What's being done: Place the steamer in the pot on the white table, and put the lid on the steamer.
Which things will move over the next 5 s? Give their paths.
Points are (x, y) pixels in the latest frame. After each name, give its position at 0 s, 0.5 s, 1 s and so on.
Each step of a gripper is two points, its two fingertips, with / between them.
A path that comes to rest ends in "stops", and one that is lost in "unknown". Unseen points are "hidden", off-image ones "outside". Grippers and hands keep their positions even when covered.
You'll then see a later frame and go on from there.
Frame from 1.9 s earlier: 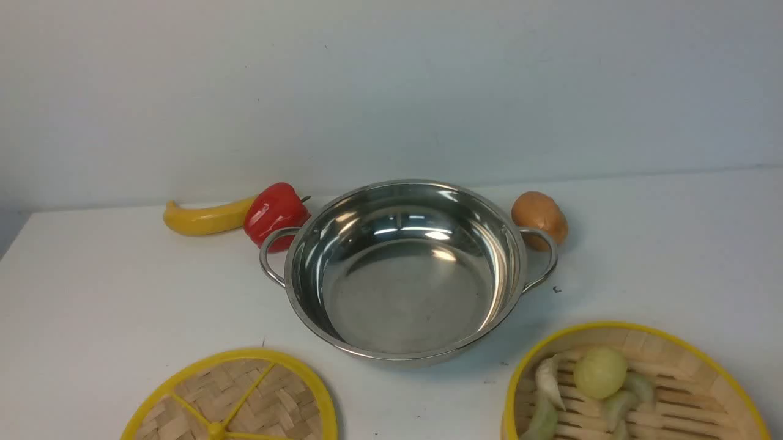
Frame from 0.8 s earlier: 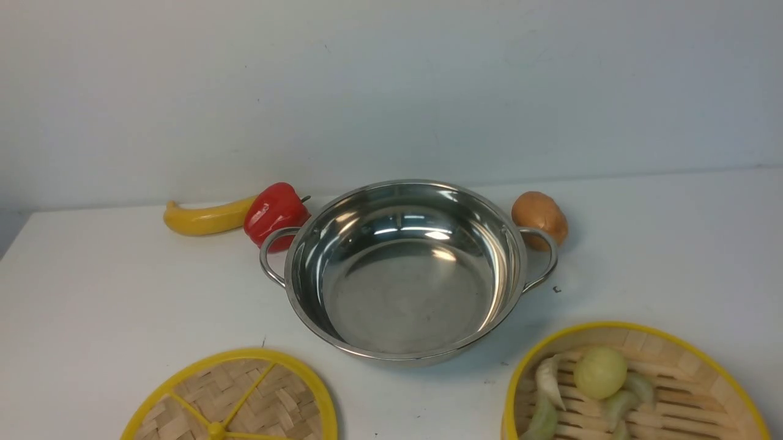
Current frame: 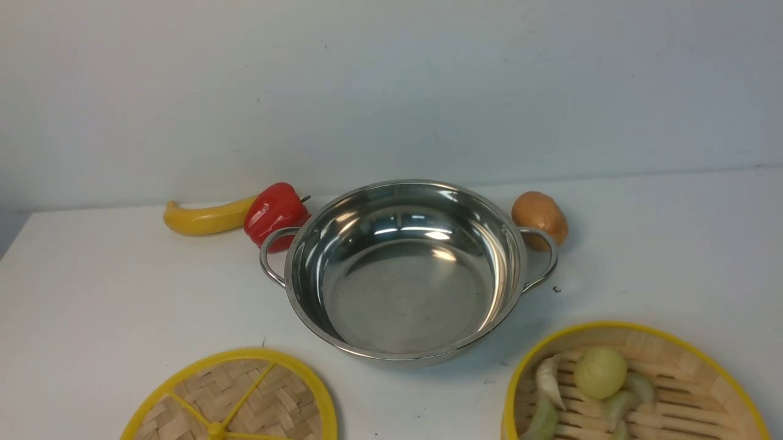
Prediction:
yellow-rimmed bamboo steamer with food: (636, 423) (636, 423) (636, 423) (636, 423) (636, 423) (656, 423) (594, 327) (533, 251) (476, 256) (418, 260) (419, 264)
robot's right gripper: outside outside outside (739, 418)/(775, 407) (725, 436)/(756, 425) (751, 401)/(756, 398) (744, 275)/(750, 273) (593, 178)/(598, 175) (488, 176)/(492, 174) (476, 211)/(482, 208) (496, 192)/(522, 172)

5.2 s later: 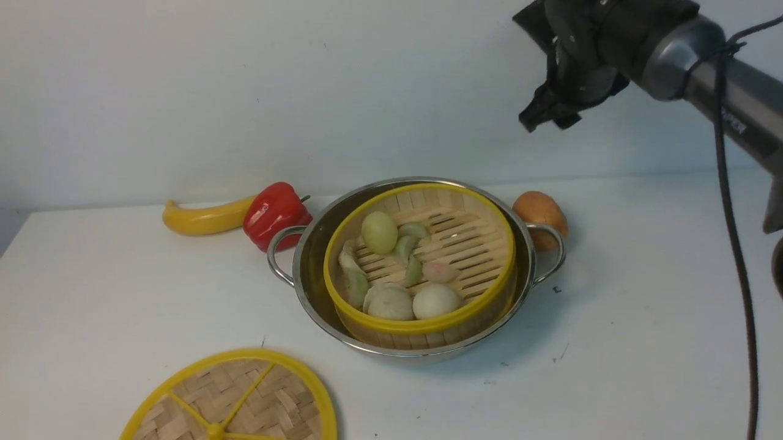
robot's left gripper: outside outside outside outside outside outside outside outside outside (17, 405)/(91, 404) (139, 430)/(190, 433)
robot's right gripper: (552, 136)/(579, 115) outside outside outside outside outside outside stops

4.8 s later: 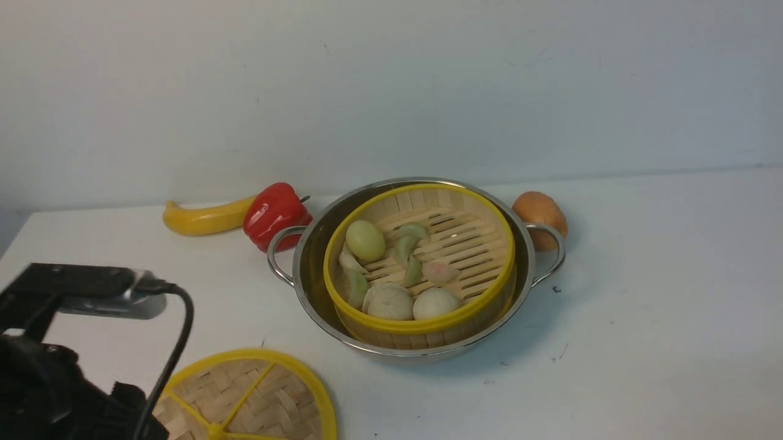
yellow-rimmed woven bamboo lid: (225, 430) (225, 430) (225, 430) (227, 433) (192, 341) (351, 236) (400, 225) (408, 238) (417, 250) (412, 253) (402, 252)
robot's left gripper: (94, 418)/(154, 422) (195, 399)/(239, 411) (200, 406)/(242, 427) (233, 421)/(242, 424) (157, 336)/(168, 341) (353, 160)/(362, 165) (400, 213)/(407, 219) (428, 214)/(435, 220) (422, 212)/(429, 218) (407, 221)/(415, 225) (395, 218)/(403, 222)

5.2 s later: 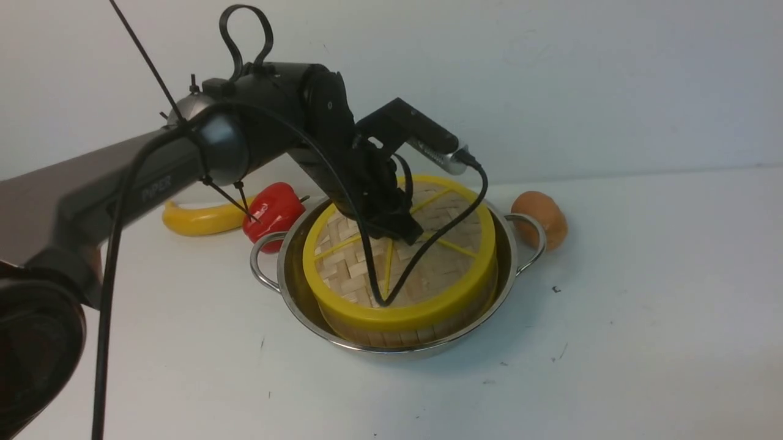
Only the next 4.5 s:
robot's left gripper: (390, 218)/(405, 229) (395, 50)/(451, 66) outside outside (53, 330)/(68, 331) outside outside outside outside outside

